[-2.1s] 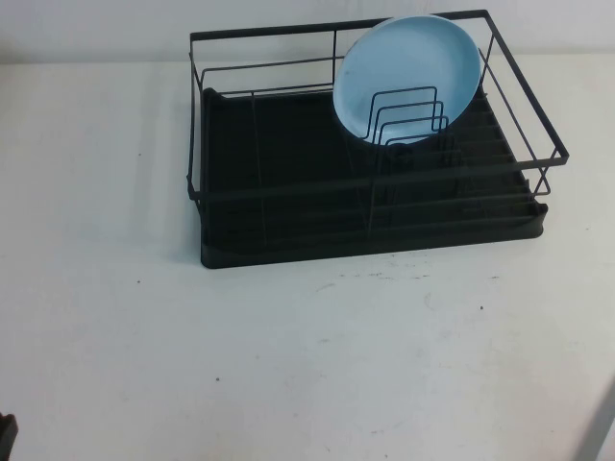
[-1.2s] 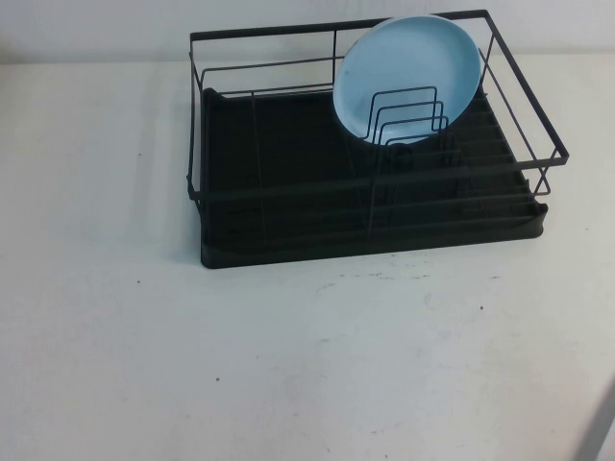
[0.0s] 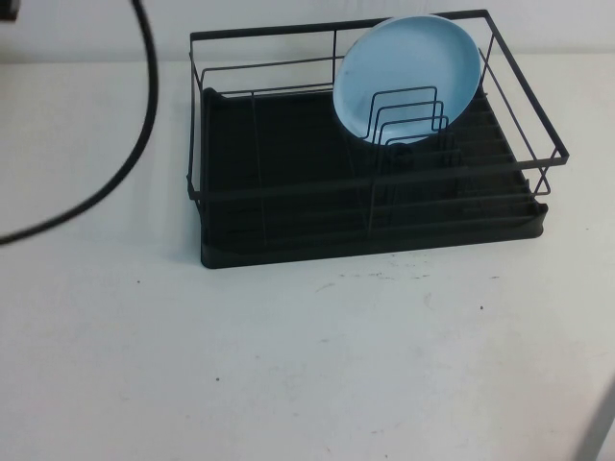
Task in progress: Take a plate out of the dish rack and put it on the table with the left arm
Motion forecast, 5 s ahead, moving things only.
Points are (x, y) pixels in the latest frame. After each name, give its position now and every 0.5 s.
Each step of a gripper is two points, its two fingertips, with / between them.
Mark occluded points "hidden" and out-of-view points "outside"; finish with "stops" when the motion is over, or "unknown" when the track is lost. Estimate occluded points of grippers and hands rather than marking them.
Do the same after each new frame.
robot's left gripper: outside outside outside/(339, 6) outside/(366, 15) (346, 42)/(383, 71) (353, 27)/(389, 56) (353, 27)/(390, 55) (353, 29)/(390, 55) (366, 48)/(389, 62) (374, 52)/(385, 59) (353, 47)/(356, 50)

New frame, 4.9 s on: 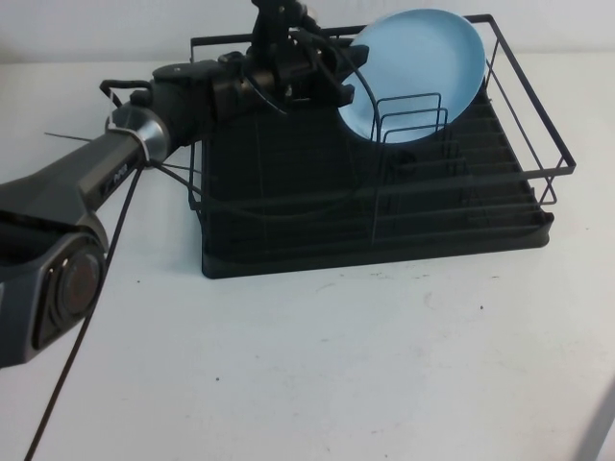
light blue plate: (412, 76) (404, 55) (419, 58) (392, 0) (377, 143) (361, 286) (353, 378) (358, 385) stops
black wire dish rack: (370, 158) (372, 163) (377, 172) stops
robot's left gripper: (359, 49)/(365, 53) (345, 30)/(348, 31) (358, 31)/(361, 33) outside (236, 21)/(239, 21) (298, 316)/(300, 317) (284, 349)/(290, 349) (243, 288)/(264, 286) (140, 209)/(140, 209) outside outside

